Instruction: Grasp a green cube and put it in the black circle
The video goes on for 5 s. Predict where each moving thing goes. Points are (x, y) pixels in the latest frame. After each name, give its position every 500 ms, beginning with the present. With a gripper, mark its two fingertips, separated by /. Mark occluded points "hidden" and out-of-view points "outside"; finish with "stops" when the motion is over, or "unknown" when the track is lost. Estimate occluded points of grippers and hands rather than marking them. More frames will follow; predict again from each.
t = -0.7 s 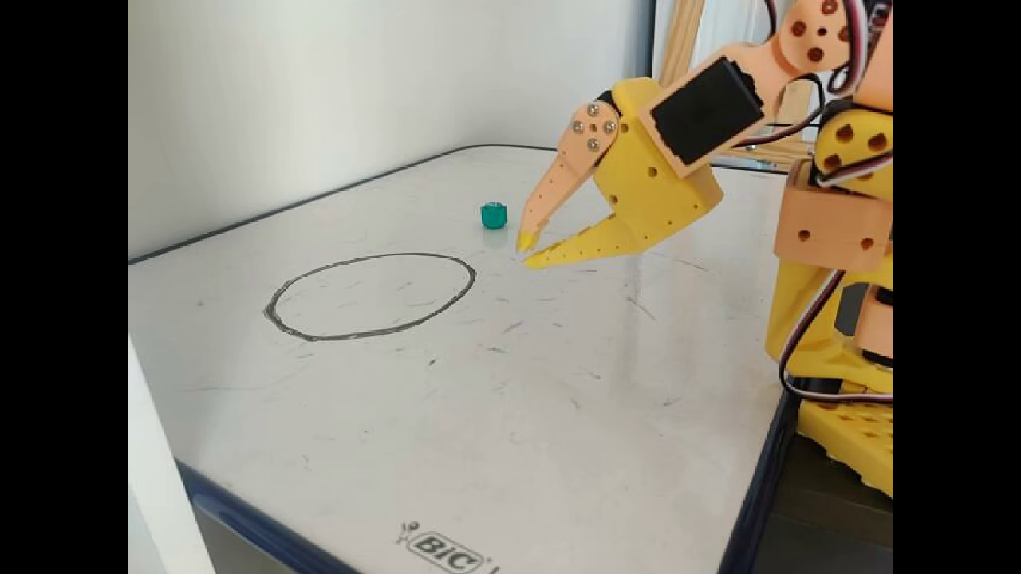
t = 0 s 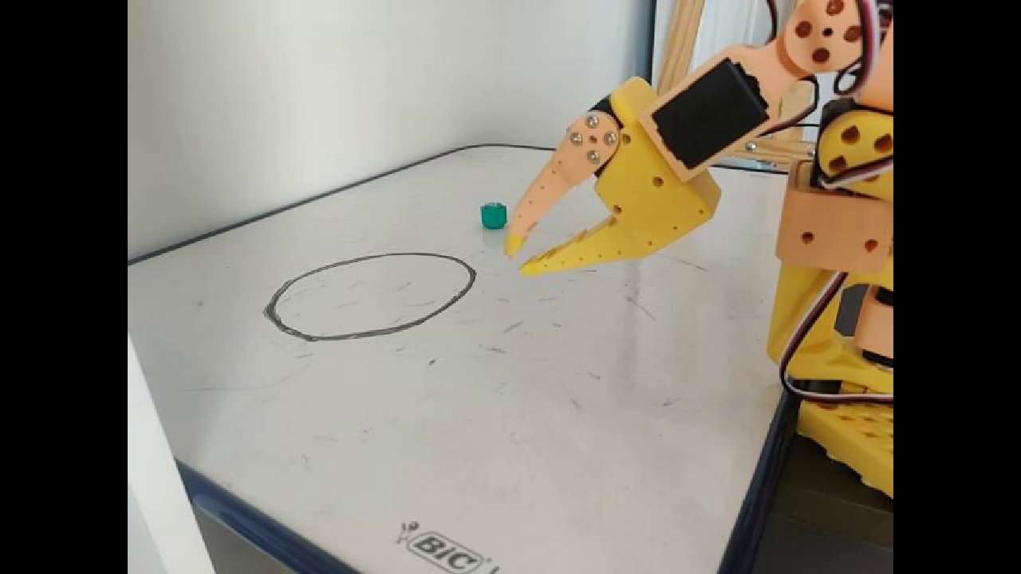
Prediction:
green cube: (495, 215) (495, 215) (495, 215) (495, 215) (495, 215) (495, 215) (495, 215) (497, 215) (462, 165) (400, 158) (361, 225)
gripper: (523, 268)/(519, 262) (549, 176)/(549, 175) (482, 49)/(478, 45) (485, 127)/(471, 123) (508, 173)/(488, 172) (512, 188)/(486, 188) (507, 206)/(479, 206) (506, 212)/(486, 213) (499, 197)/(489, 197) (390, 132)/(376, 130) (372, 231)/(358, 230)

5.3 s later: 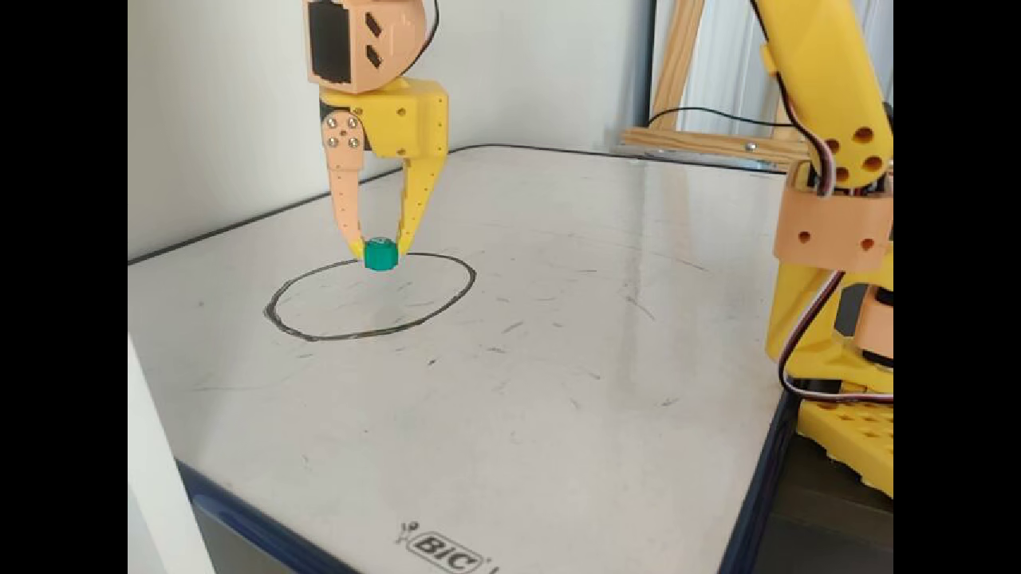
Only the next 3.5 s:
green cube: (381, 255) (377, 271) (374, 279) stops
gripper: (390, 251)/(376, 251) (383, 270)/(369, 271) (384, 273)/(359, 274) (364, 94)/(360, 92) (498, 87)/(498, 87) (526, 201)/(526, 201) (535, 252)/(535, 251) (533, 258)/(533, 257)

